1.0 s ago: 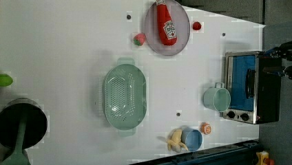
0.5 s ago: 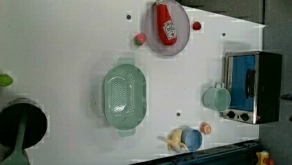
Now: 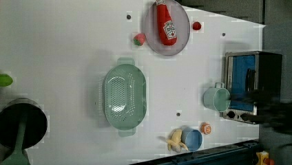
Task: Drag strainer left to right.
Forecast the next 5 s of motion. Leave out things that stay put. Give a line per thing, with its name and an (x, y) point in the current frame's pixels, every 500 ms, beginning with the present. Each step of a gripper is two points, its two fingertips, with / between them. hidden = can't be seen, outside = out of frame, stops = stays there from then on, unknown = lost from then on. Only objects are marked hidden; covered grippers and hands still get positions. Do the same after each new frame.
green oval strainer: (124, 97) (124, 97) (124, 97) (124, 97) (124, 97) (130, 96) (141, 95) (152, 93) (165, 92) (177, 91) (190, 90)
black robot gripper: (229, 98)/(242, 117) (187, 94)/(197, 115) (144, 90)/(151, 113) (115, 92)/(120, 115) (120, 91)/(124, 113) (129, 88)/(132, 110) (142, 85)/(145, 106) (155, 82)/(157, 103) (168, 81)/(170, 101) (181, 81)/(182, 100) (193, 81)/(195, 99)

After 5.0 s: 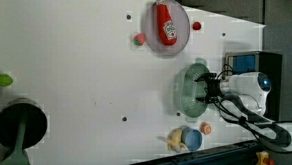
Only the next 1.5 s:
black robot gripper: (194, 81)/(196, 98) (215, 82)/(218, 101) (244, 83)/(250, 105) (269, 84)/(277, 108)

